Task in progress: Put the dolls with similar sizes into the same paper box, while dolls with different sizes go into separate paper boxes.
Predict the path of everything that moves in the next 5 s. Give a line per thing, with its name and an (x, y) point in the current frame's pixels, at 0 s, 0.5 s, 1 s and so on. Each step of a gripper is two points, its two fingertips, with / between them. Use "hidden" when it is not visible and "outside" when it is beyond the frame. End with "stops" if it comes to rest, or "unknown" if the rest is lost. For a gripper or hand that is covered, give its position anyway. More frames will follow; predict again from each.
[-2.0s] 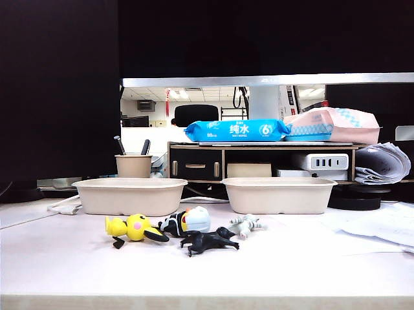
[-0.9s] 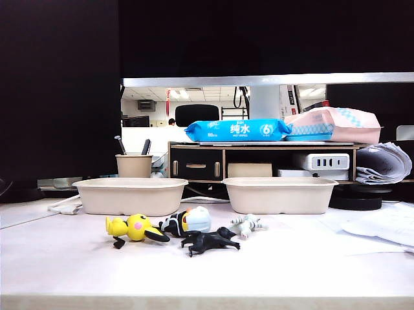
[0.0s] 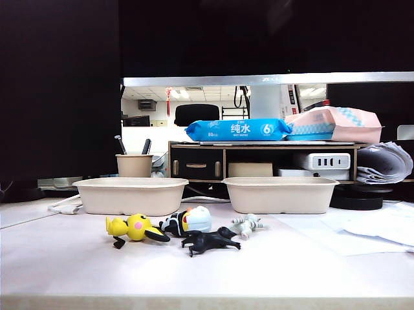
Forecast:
yellow Pichu doll: (135, 229) (135, 229) (135, 229) (135, 229) (132, 230) (123, 209) (104, 139) hidden hidden hidden hidden
robot's left gripper: (17, 204)/(17, 204) (17, 200)/(17, 200) (17, 200)/(17, 200) (17, 199)/(17, 199) (17, 199)/(17, 199) (17, 170)/(17, 170) outside outside (9, 190)/(9, 190) (35, 250)/(35, 250) (28, 229)/(28, 229)
robot's right gripper: (198, 5)/(199, 6) (137, 176)/(139, 175) (109, 207)/(122, 185) (117, 237)/(129, 219) (118, 243)/(128, 229) (106, 207)/(115, 200) (88, 127)/(100, 123) (102, 168)/(122, 157) (112, 112)/(138, 107) (172, 176)/(197, 172) (166, 214)/(193, 208)

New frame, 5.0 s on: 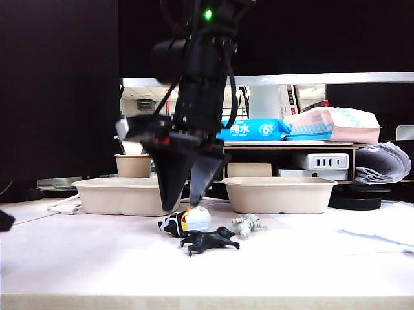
black and white penguin doll: (186, 222) (186, 222) (186, 222) (184, 219) (168, 171) (154, 161) (146, 183) hidden hidden hidden hidden
robot's left gripper: (29, 230)/(29, 230) (27, 227)/(27, 227) (27, 227)/(27, 227) (27, 225)/(27, 225) (19, 187)/(19, 187) outside outside (24, 200)/(24, 200) (44, 205)/(44, 205) stops
robot's right gripper: (167, 212)/(193, 207) (166, 220)/(192, 215) (171, 226)/(195, 221) (178, 238)/(194, 234) (165, 197)/(181, 196) (139, 147)/(154, 145) (130, 175)/(155, 170) (170, 142)/(203, 148) (196, 193)/(228, 199) (200, 225)/(219, 218) (200, 228)/(210, 219)

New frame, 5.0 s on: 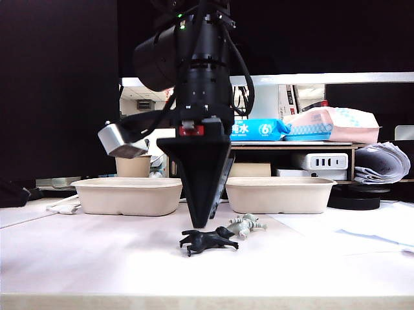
black cat figurine: (210, 241) (210, 239) (210, 242) (213, 241) (214, 242) (213, 232) (221, 173) (235, 172) hidden hidden hidden
robot's left gripper: (44, 205)/(44, 205) (45, 200)/(45, 200) (46, 200)/(46, 200) (46, 200)/(46, 200) (46, 200)/(46, 200) (47, 172)/(47, 172) (45, 121)/(45, 121) (44, 120)/(44, 120) (47, 161)/(47, 161) (37, 246)/(37, 246) (36, 213)/(36, 213)
robot's right gripper: (201, 229)/(210, 220) (203, 250)/(209, 238) (198, 259)/(204, 246) (200, 257)/(204, 248) (201, 255)/(204, 250) (194, 246)/(198, 242) (197, 164)/(204, 162) (238, 169)/(246, 167) (231, 143)/(249, 142) (202, 141)/(233, 144) (217, 192)/(259, 192)

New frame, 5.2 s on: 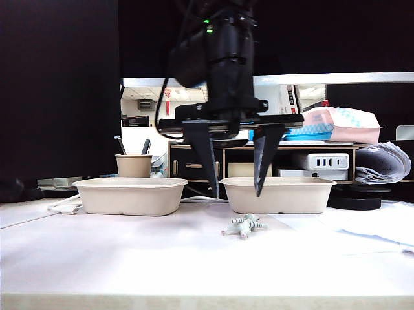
grey striped cat figurine: (245, 226) (245, 226) (245, 225) (245, 225) (245, 224) (248, 217) (241, 210) stops
robot's left gripper: (36, 197)/(36, 197) (41, 184)/(41, 184) (28, 156)/(28, 156) (26, 148)/(26, 148) (26, 147)/(26, 147) (26, 147)/(26, 147) (35, 160)/(35, 160) (34, 169)/(34, 169) (34, 169)/(34, 169) (34, 164)/(34, 164) (33, 155)/(33, 155)
robot's right gripper: (221, 199)/(262, 196) (228, 211)/(265, 207) (229, 221)/(259, 218) (232, 221)/(263, 217) (230, 233)/(256, 230) (236, 231)/(248, 229) (255, 175)/(260, 175) (250, 164)/(257, 164) (242, 169)/(262, 168) (249, 207)/(271, 204) (233, 222)/(260, 219)

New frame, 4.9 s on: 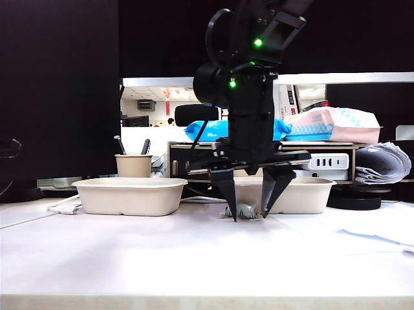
grey striped cat figurine: (240, 211) (235, 209) (232, 206) (235, 178) (236, 133) (248, 109) (259, 107) (260, 108) (267, 151) hidden hidden
beige paper box: (279, 195) (279, 195) (285, 195) (292, 195) stops
robot's left gripper: (33, 155)/(33, 155) (33, 155)/(33, 155) (33, 155)/(33, 155) (33, 155)/(33, 155) (33, 155)/(33, 155) (33, 155)/(33, 155) (33, 154)/(33, 154) (33, 153)/(33, 153) (21, 136)/(21, 136) (20, 133)/(20, 133) (18, 134)/(18, 134)
robot's right gripper: (235, 222)/(263, 219) (228, 218)/(253, 215) (236, 217)/(244, 216) (240, 219)/(243, 219) (235, 158)/(238, 158) (251, 114)/(254, 114) (261, 115)/(264, 115) (263, 118)/(266, 119) (257, 126)/(274, 129) (255, 123)/(269, 125) (264, 61)/(265, 61)

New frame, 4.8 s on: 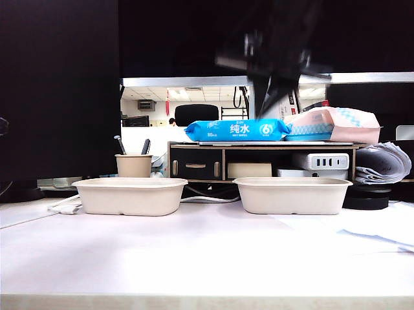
robot's left gripper: (20, 133)/(20, 133) (1, 135)/(1, 135) outside outside outside stops
robot's right gripper: (257, 115)/(258, 115) outside outside outside outside outside outside outside outside outside outside

